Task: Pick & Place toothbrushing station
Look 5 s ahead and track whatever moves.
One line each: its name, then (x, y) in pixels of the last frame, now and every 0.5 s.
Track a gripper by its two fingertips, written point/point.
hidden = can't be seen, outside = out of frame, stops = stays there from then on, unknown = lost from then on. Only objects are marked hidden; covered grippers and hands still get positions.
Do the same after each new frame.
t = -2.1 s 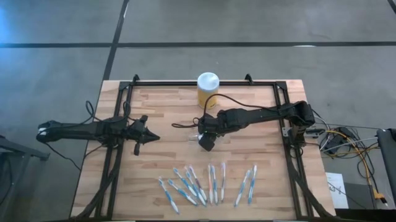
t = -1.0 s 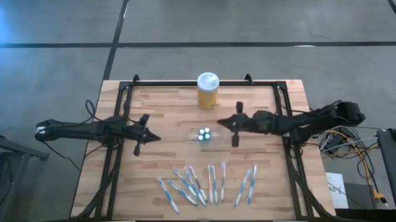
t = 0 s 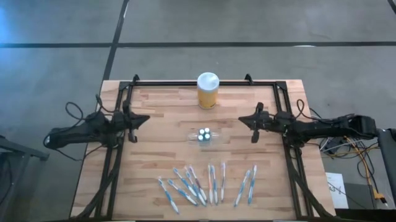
robot's left gripper: (150, 117)/(150, 117) (159, 125)/(159, 125) (158, 125)/(158, 125) (158, 126)/(158, 126) (158, 129)/(158, 129) (165, 133)/(165, 133) (173, 139)/(173, 139) (180, 139)/(180, 139) (185, 142)/(185, 142) stops
robot's right gripper: (238, 118)/(238, 118) (238, 115)/(238, 114) (242, 112)/(242, 112) (245, 119)/(246, 118) (247, 126)/(247, 126) (242, 132)/(242, 132) (235, 137)/(235, 137) (225, 138)/(225, 138) (220, 139)/(220, 139) stops

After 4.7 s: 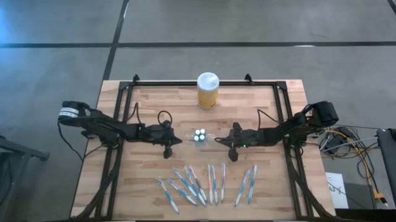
robot's left gripper: (184, 141)/(184, 141) (185, 141)/(185, 141) (185, 143)/(185, 143) (184, 142)/(184, 142) (177, 138)/(178, 139) (163, 129)/(163, 130) (159, 130)/(159, 130) (159, 128)/(159, 129) (160, 128)/(160, 128) (156, 127)/(156, 128) (155, 130)/(155, 130)
robot's right gripper: (218, 142)/(218, 142) (219, 142)/(219, 141) (219, 139)/(219, 139) (218, 140)/(218, 140) (221, 141)/(221, 141) (236, 133)/(236, 133) (249, 131)/(249, 131) (249, 130)/(249, 130) (248, 130)/(248, 130) (246, 127)/(246, 127) (251, 144)/(251, 144)

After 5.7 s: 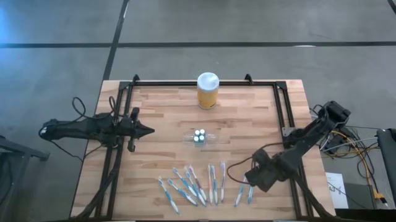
blue and white toothbrush: (252, 184) (252, 184) (253, 183) (260, 179) (240, 152) (220, 135) (213, 128) (213, 131) (212, 133) (214, 130) (216, 130)
robot's right gripper: (256, 173)/(260, 170) (253, 175)/(259, 173) (253, 171)/(258, 168) (257, 168)/(257, 168) (233, 146)/(233, 146) (206, 127)/(207, 126) (209, 123)/(209, 122) (211, 126)/(211, 126) (209, 126)/(210, 125) (214, 121)/(216, 118) (221, 123)/(224, 119)

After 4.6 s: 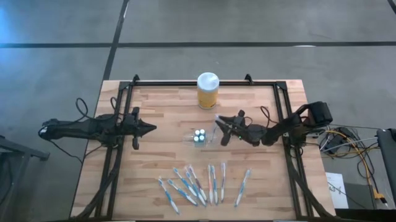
blue and white toothbrush: (242, 188) (242, 188) (242, 188) (242, 188) (242, 188) (242, 188) (242, 188) (242, 188) (242, 188) (250, 181) (242, 170)
robot's left gripper: (157, 127)/(157, 128) (157, 127)/(157, 127) (160, 133)/(160, 134) (163, 138)/(163, 138) stops
robot's right gripper: (215, 120)/(218, 117) (224, 125)/(226, 120) (230, 126)/(231, 123) (224, 133)/(224, 131) (228, 145)/(228, 144) (257, 149)/(257, 149) (257, 163)/(258, 162) (251, 175)/(255, 172) (243, 176)/(250, 172) (244, 168)/(248, 165) (241, 161)/(241, 160)

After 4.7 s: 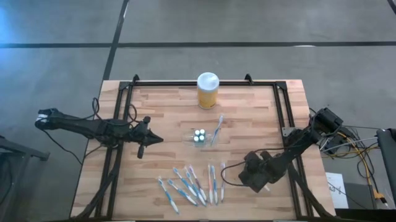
blue and white toothbrush: (254, 178) (235, 166) (216, 154) (199, 145) (192, 146) (184, 148) (184, 151) (171, 152) (168, 145) (165, 137) (165, 131)
robot's left gripper: (162, 139)/(162, 140) (163, 137)/(163, 138) (170, 138)/(169, 142) (182, 133)/(180, 144) (189, 139)/(186, 151) (189, 142)/(186, 152) (187, 149)/(186, 150) (175, 148)/(175, 149) (165, 132)/(165, 133) stops
robot's right gripper: (245, 166)/(247, 165) (236, 154)/(237, 154) (218, 140)/(218, 140) (192, 144)/(192, 144) (182, 147)/(182, 147) (182, 146)/(182, 145) (182, 148)/(182, 148) (192, 153)/(192, 145) (204, 155)/(204, 152) (235, 128)/(235, 128) (243, 130)/(243, 130)

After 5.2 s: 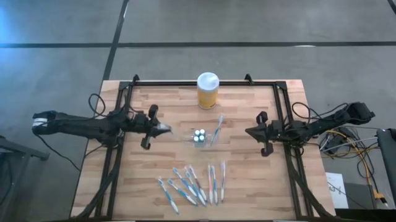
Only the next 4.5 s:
blue and white toothbrush: (166, 129) (174, 128) (183, 126) (187, 130) (188, 129) (187, 128) (185, 128) (183, 129) stops
robot's left gripper: (169, 127)/(169, 128) (181, 119)/(181, 120) (188, 121)/(188, 122) (190, 124)/(191, 125) (190, 122)/(191, 123) (190, 123)/(191, 124) (190, 123)/(190, 126) (186, 125)/(186, 130) (176, 131)/(176, 136) (164, 130)/(164, 130)

